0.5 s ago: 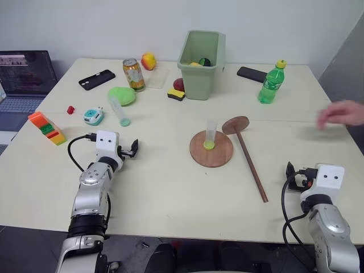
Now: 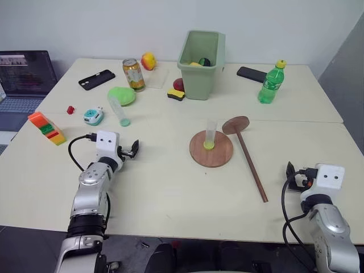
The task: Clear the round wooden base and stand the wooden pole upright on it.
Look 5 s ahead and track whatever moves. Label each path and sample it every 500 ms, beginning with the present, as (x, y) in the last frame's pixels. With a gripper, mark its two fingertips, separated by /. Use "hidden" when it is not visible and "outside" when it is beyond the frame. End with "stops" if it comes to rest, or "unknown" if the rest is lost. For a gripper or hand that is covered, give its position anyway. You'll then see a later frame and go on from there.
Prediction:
clear tube with yellow cap: (210, 135) (210, 135) (210, 135) (211, 135) (197, 119) (164, 99) (148, 105) (148, 106) stops
left gripper: (138, 140)/(113, 137) (171, 137)/(152, 127) (204, 135)/(192, 117) (219, 131)/(213, 116) (203, 112)/(199, 104) (168, 88)/(160, 83) (152, 95)/(140, 92) (153, 108)/(137, 99) (154, 120)/(135, 107) (173, 143)/(159, 122) (190, 160)/(181, 133)
right gripper: (289, 162)/(320, 165) (264, 159)/(292, 155) (240, 157)/(264, 144) (230, 155)/(253, 139) (227, 153)/(250, 136) (220, 151)/(242, 131) (220, 148)/(241, 128) (225, 145)/(246, 126) (231, 143)/(250, 124) (233, 140)/(249, 124) (228, 146)/(240, 129)

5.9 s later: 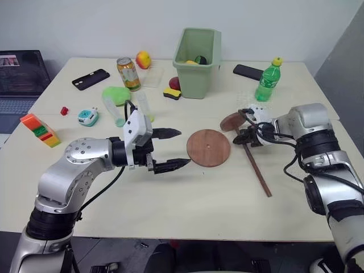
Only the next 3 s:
wooden pole with disc top: (245, 146) (220, 86) (218, 90) (219, 94) (212, 96) (209, 103) (211, 103)
left gripper: (191, 160)/(182, 133) (175, 171)/(160, 149) (175, 167)/(158, 147) (177, 166)/(161, 145) stops
right gripper: (233, 142)/(237, 133) (209, 77)/(216, 75) (210, 81)/(218, 80) (212, 86)/(219, 85) (203, 90)/(210, 88) (199, 104)/(209, 102) (198, 127)/(212, 121)

